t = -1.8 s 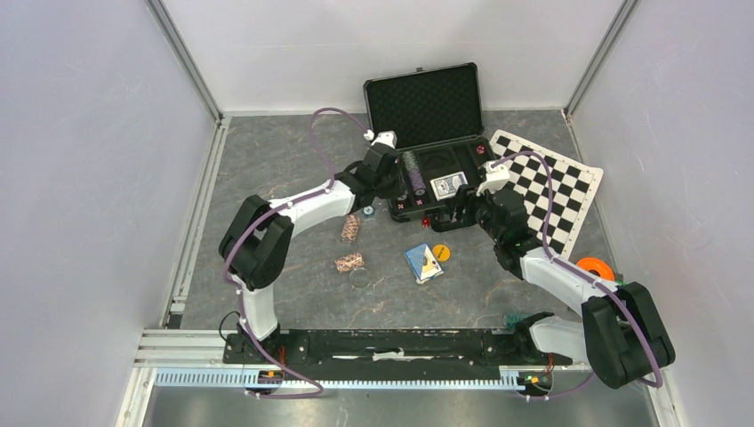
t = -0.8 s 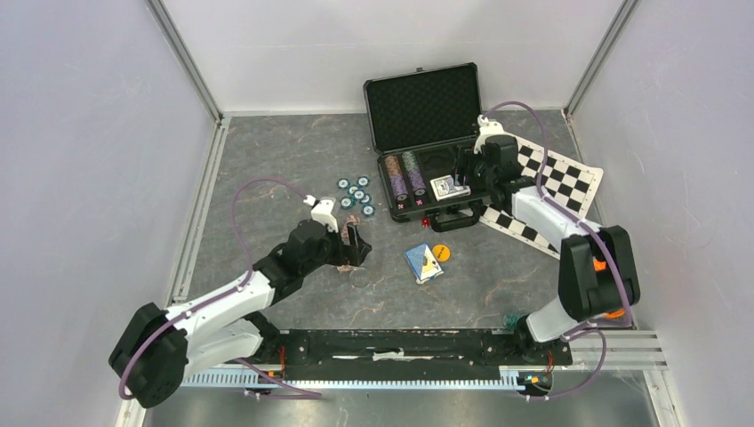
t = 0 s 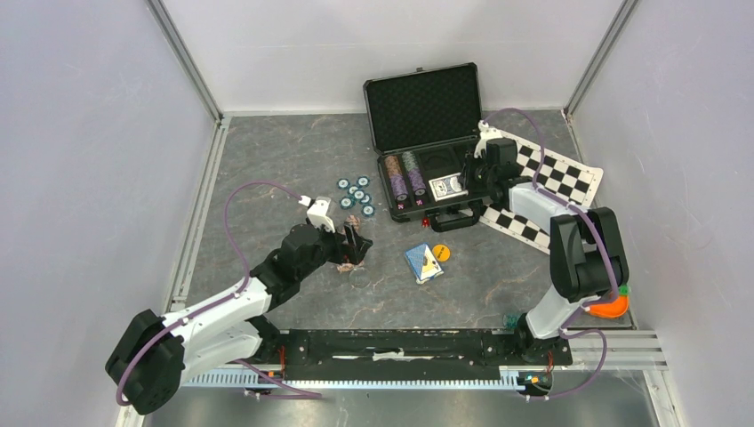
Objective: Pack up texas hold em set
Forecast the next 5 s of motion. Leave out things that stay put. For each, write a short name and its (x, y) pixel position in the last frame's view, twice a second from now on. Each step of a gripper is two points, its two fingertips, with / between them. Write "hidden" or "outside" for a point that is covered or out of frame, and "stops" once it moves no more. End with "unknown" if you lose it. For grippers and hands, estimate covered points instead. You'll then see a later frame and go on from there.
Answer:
blue card box: (423, 263) (423, 263) (423, 263) (423, 263) (423, 263) (440, 257) (463, 248) (485, 240) (491, 237) (496, 244) (495, 251)
robot's left gripper: (346, 235)/(370, 240) (346, 235)/(370, 240) (345, 236)/(370, 240) (339, 236)/(365, 240) (335, 235)/(363, 238) (334, 235)/(362, 238) (334, 235)/(362, 238) (335, 235)/(362, 238) (333, 239)/(360, 235) (334, 232)/(362, 219) (309, 230)/(334, 213)
robot's right gripper: (458, 179)/(461, 179) (456, 182)/(466, 181) (442, 182)/(452, 180) (441, 193)/(462, 188) (422, 267)/(448, 251) (415, 277)/(434, 265) (429, 247)/(451, 239) (474, 240)/(498, 238) (477, 218)/(501, 219) (484, 249)/(508, 252) (479, 258)/(507, 262)

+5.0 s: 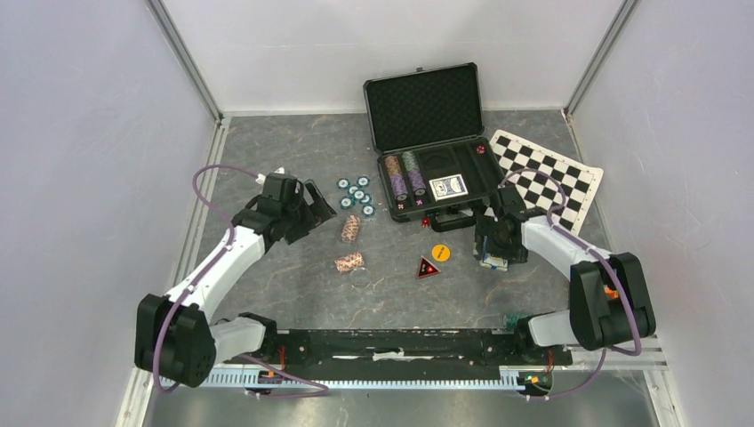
black poker case: (432, 149) (432, 149) (432, 149) (430, 145) (430, 142) (431, 139) (433, 137) (441, 140) (444, 146) (446, 146) (452, 138)
robot's left gripper: (308, 230)/(333, 214) (315, 211)/(341, 196) (326, 204)/(350, 188) (326, 204)/(350, 188) (326, 204)/(349, 188) (324, 205)/(348, 189) (329, 208)/(353, 192) (361, 204)/(383, 191) (379, 201)/(395, 193) (391, 200)/(399, 196) (396, 186)/(403, 182)
robot's right gripper: (478, 256)/(507, 261) (494, 173)/(523, 184) (495, 182)/(514, 196) (493, 194)/(496, 198) (483, 189)/(489, 197) (486, 181)/(491, 190) (500, 178)/(505, 188) (508, 185)/(514, 195) (505, 197)/(510, 207) (505, 195)/(510, 205) (508, 185)/(513, 195)

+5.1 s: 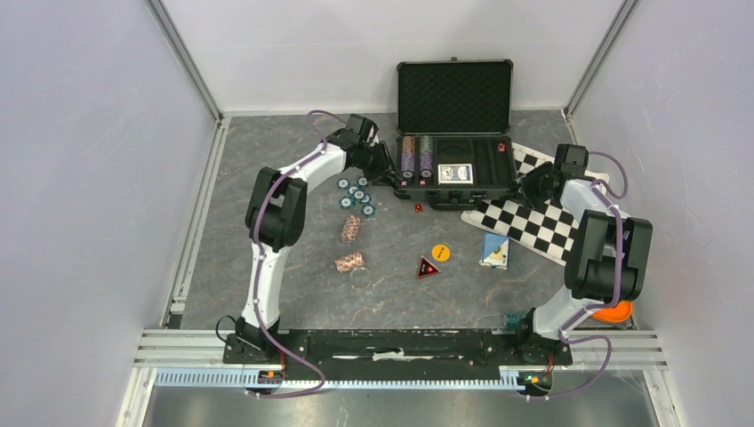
black poker case: (455, 134) (452, 143) (449, 151) (445, 160) (457, 156) (466, 152) (466, 153) (467, 151) (472, 142) (471, 144) (467, 152)
red die: (418, 209) (410, 214) (402, 219) (394, 224) stops
robot's left gripper: (396, 184)/(403, 179) (400, 177)/(407, 173) (388, 182)/(395, 179) (371, 199)/(378, 197) (388, 184)/(395, 183) (389, 181)/(395, 179) (385, 175)/(393, 173) (390, 172)/(395, 171) (397, 168)/(402, 167) (394, 173)/(399, 172) (390, 179)/(395, 178)
robot's right gripper: (507, 186)/(513, 196) (506, 197)/(511, 207) (489, 219)/(495, 228) (476, 231)/(483, 240) (488, 221)/(495, 230) (484, 223)/(492, 232) (474, 222)/(485, 233) (482, 221)/(489, 228) (492, 213)/(497, 219) (493, 217)/(498, 223) (493, 221)/(498, 226)

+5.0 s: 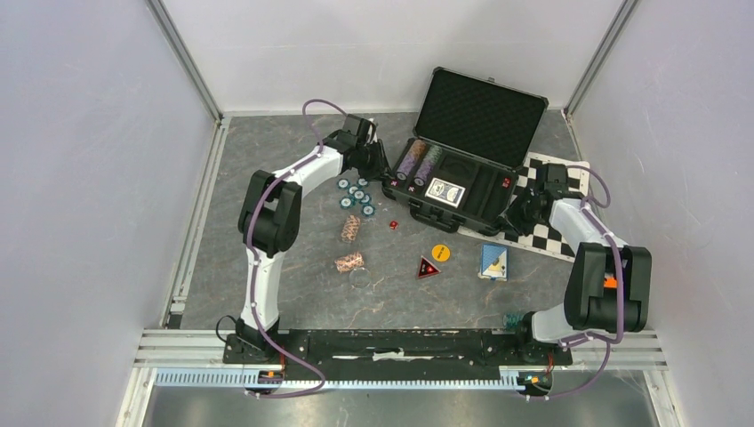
orange poker chip stack: (351, 229) (351, 229) (351, 229) (351, 229) (351, 229) (351, 229) (351, 229) (351, 226) (361, 221) (375, 242) (370, 273)
red die: (394, 224) (394, 224) (394, 224) (394, 224) (394, 224) (394, 224) (394, 224) (394, 224) (394, 224) (372, 219) (352, 213)
robot's left gripper: (390, 180)/(395, 178) (394, 174)/(399, 172) (393, 175)/(398, 174) (388, 178)/(393, 177) (382, 185)/(401, 182) (341, 206)/(371, 207) (326, 238)/(351, 240) (343, 226)/(354, 227) (354, 221)/(363, 222) (406, 194)/(409, 194) (404, 195)/(415, 194)
robot's right gripper: (493, 222)/(498, 227) (497, 209)/(501, 214) (494, 213)/(499, 217) (484, 228)/(489, 232) (481, 215)/(511, 226) (492, 254)/(518, 265) (492, 245)/(520, 255) (488, 237)/(514, 246) (465, 213)/(490, 220) (489, 172)/(518, 182) (458, 192)/(486, 194)

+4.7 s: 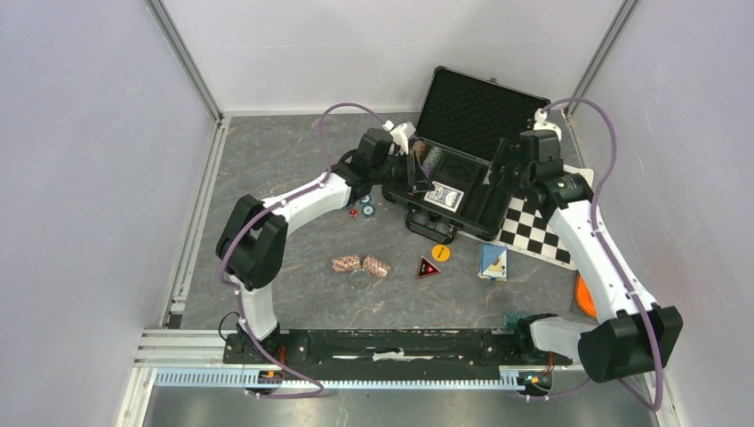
orange poker chip stack: (376, 267) (365, 278) (368, 275) (376, 263) hidden hidden (478, 184) stops
robot's left gripper: (430, 187)/(433, 187) (339, 200)/(359, 193) (293, 235)/(319, 222) (290, 237)/(316, 224) (301, 230)/(328, 220) (319, 229)/(349, 234) (322, 225)/(349, 238) (328, 227)/(353, 242) (336, 240)/(355, 260) (341, 252)/(355, 269) (345, 249)/(354, 259)
robot's right gripper: (487, 175)/(516, 184) (398, 228)/(419, 215) (365, 282)/(382, 264) (373, 278)/(381, 271) (422, 198)/(434, 197) (468, 188)/(480, 193) (474, 182)/(485, 188) (470, 173)/(492, 185) (472, 175)/(496, 185) (488, 208)/(513, 221) (501, 250)/(523, 268)

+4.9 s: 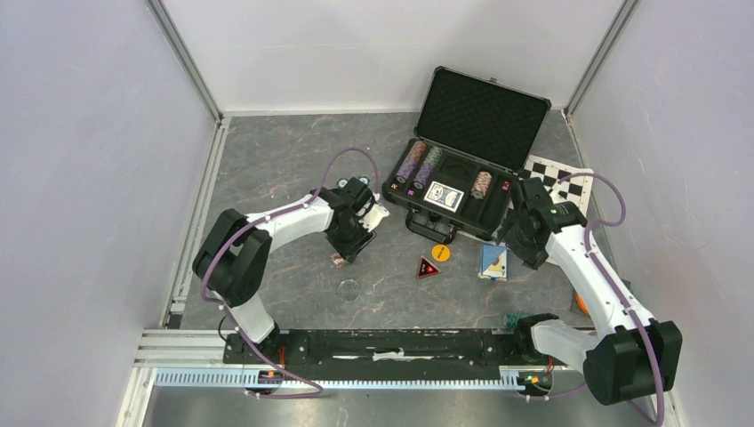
checkered chess mat: (531, 206) (531, 206) (531, 206) (531, 206) (531, 206) (531, 206) (531, 206) (531, 206) (528, 195) stops
orange poker chip stack: (345, 256) (401, 214) (444, 189) (466, 207) (471, 208) (472, 208) (471, 207) (471, 204) (472, 197) stops
robot's left gripper: (343, 252)/(352, 261) (400, 203)/(410, 209) (443, 191)/(452, 192) (465, 205)/(474, 206) (465, 198)/(481, 199) (442, 189)/(460, 188) (376, 175)/(392, 170) (367, 180)/(383, 175) (368, 174)/(384, 167) (366, 183)/(382, 176) (365, 185)/(382, 179)
robot's right gripper: (500, 244)/(523, 261) (508, 249)/(529, 270) (516, 192)/(538, 212) (516, 191)/(537, 209) (511, 200)/(535, 217) (485, 224)/(497, 230) (470, 219)/(475, 221) (470, 217)/(474, 219) (468, 203)/(477, 207) (474, 212)/(477, 213) (470, 201)/(470, 201)

